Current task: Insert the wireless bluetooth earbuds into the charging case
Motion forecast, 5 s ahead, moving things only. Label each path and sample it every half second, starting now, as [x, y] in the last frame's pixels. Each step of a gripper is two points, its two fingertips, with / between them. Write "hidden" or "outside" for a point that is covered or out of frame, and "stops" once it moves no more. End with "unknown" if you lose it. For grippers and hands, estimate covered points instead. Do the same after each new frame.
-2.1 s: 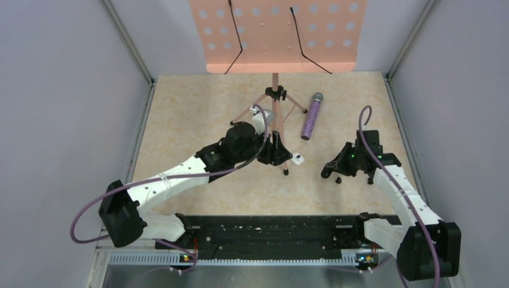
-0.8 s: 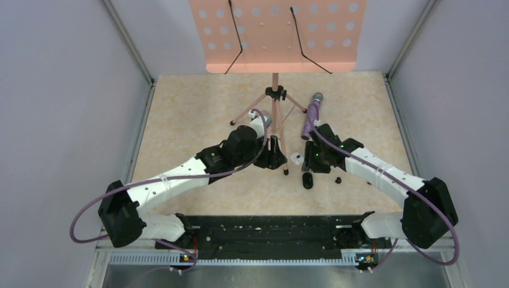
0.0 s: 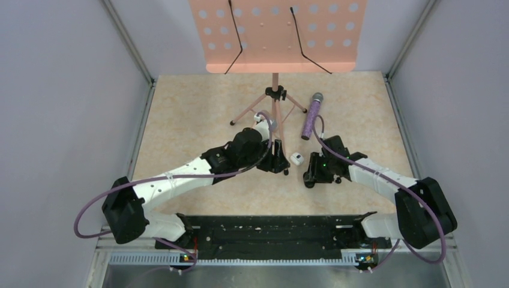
black charging case: [309, 180] [308, 176] [303, 176] [294, 179] [293, 180] [294, 178] [300, 179] [301, 174] [301, 172] [301, 174] [296, 172]
robot's left gripper: [278, 161]/[289, 165] [278, 161]/[289, 165] [280, 162]/[291, 165] [280, 163]/[292, 164] [263, 157]/[275, 156] [261, 158]/[273, 156] [261, 158]/[274, 157] [267, 163]/[281, 162] [286, 169]/[297, 168] [292, 169]/[300, 166] [291, 167]/[298, 164]
robot's right gripper: [306, 179]/[313, 181] [304, 176]/[310, 177] [308, 171]/[311, 172] [304, 165]/[308, 166] [294, 180]/[305, 182] [286, 176]/[298, 177] [299, 180]/[307, 181] [300, 171]/[308, 172] [294, 173]/[301, 172] stops

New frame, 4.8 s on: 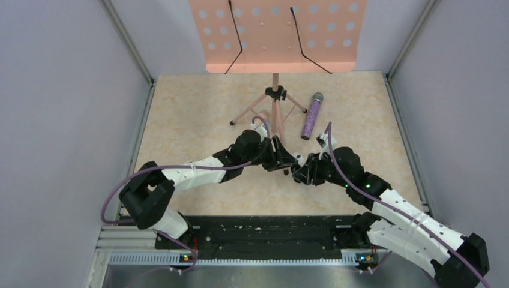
black charging case: [297, 173] [296, 170] [295, 168] [294, 166] [296, 162] [298, 159] [299, 157] stops
robot's left gripper: [290, 165]/[297, 162] [293, 171]/[302, 167] [298, 170]/[301, 169] [295, 161]/[297, 160] [299, 155]/[301, 154] [300, 153]/[301, 152] [300, 153]/[302, 153] [298, 156]/[302, 154] [300, 154]/[301, 153] [298, 156]/[300, 155] [297, 156]/[298, 156]
robot's right gripper: [294, 174]/[300, 172] [295, 172]/[301, 171] [292, 172]/[305, 169] [302, 161]/[306, 162] [302, 163]/[302, 163] [301, 163]/[301, 163] [301, 161]/[301, 161] stops

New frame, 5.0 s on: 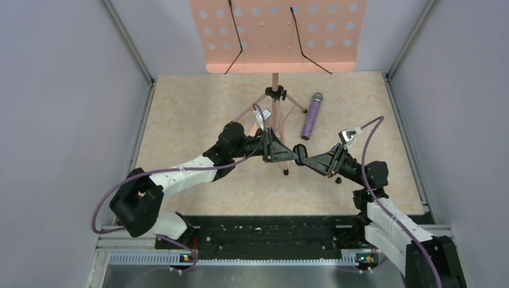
robot's left gripper: [296, 157]/[298, 156] [293, 159]/[294, 158] [286, 156]/[290, 156] [281, 157]/[284, 158] [287, 154]/[289, 156] [294, 149]/[294, 150] [299, 147]/[299, 148] [300, 147]/[300, 147] [301, 153]/[302, 152] [299, 158]/[301, 157] [299, 162]/[301, 161]

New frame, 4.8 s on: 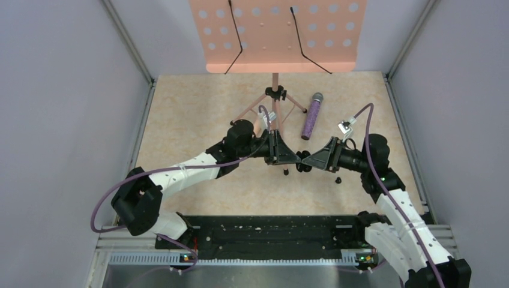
black charging case: [303, 162] [302, 163] [302, 163] [300, 164] [296, 163] [295, 162] [296, 162] [296, 162] [296, 162] [295, 164] [291, 168]
robot's left gripper: [299, 161]/[301, 160] [298, 162]/[300, 161] [297, 162]/[299, 161] [296, 162]/[299, 161] [279, 160]/[289, 157] [287, 162]/[294, 161] [293, 160]/[295, 159] [294, 162]/[296, 160] [295, 162]/[296, 162] [294, 164]/[295, 163] [290, 169]/[292, 169]
robot's right gripper: [302, 160]/[306, 161] [303, 160]/[307, 161] [303, 161]/[307, 162] [303, 161]/[305, 161] [297, 162]/[298, 162] [297, 159]/[297, 160] [297, 160]/[297, 161] [298, 159]/[297, 160] [298, 159]/[297, 160] [297, 157]/[297, 160] [328, 157]/[332, 159]

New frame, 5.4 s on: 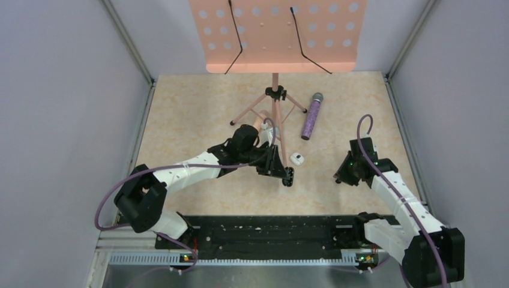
black charging case: [288, 177] [288, 176] [288, 176] [288, 176] [288, 176] [289, 175] [290, 174] [295, 173] [296, 172] [290, 169] [301, 170]
black earbud: [338, 181] [338, 181] [337, 179] [337, 178] [336, 176] [334, 168] [331, 161] [316, 154] stops
robot's left gripper: [286, 177]/[289, 177] [287, 176]/[289, 176] [287, 176]/[289, 177] [287, 175]/[289, 176] [287, 176]/[289, 176] [287, 175]/[289, 176] [289, 174]/[291, 174] [294, 174]/[296, 174] [295, 174]/[297, 174] [286, 170]/[288, 172] [301, 170]/[303, 170]
robot's right gripper: [336, 175]/[339, 178] [340, 181]/[343, 183] [338, 178]/[341, 179] [335, 176]/[340, 179] [337, 174]/[341, 177] [338, 175]/[338, 175] [334, 160]/[335, 160] [317, 150]/[317, 150] [314, 150]/[315, 150] stops

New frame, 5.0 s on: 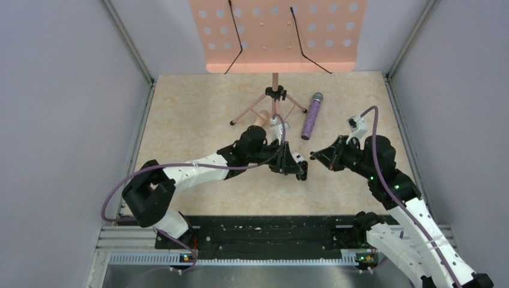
black charging case: [301, 170] [302, 169] [302, 169] [301, 171] [300, 172] [301, 171] [300, 171] [296, 172] [291, 176] [288, 180] [288, 181]
black earbud: [313, 157] [310, 159] [308, 164] [305, 167] hidden hidden hidden hidden hidden hidden hidden
robot's left gripper: [300, 171]/[303, 171] [301, 170]/[303, 169] [301, 169]/[303, 169] [300, 170]/[303, 170] [299, 172]/[301, 171] [299, 173]/[301, 172] [299, 171]/[301, 170] [295, 171]/[297, 172] [289, 177]/[292, 177] [287, 180]/[289, 182] [286, 181]/[289, 182]
robot's right gripper: [314, 153]/[315, 153] [311, 155]/[311, 155] [308, 162]/[309, 162] [305, 164]/[306, 164] [304, 165]/[305, 165] [300, 164]/[306, 164] [317, 155]/[329, 158] [353, 164]/[363, 173] [363, 176]/[369, 188] [374, 172]/[380, 183] [372, 177]/[375, 183]

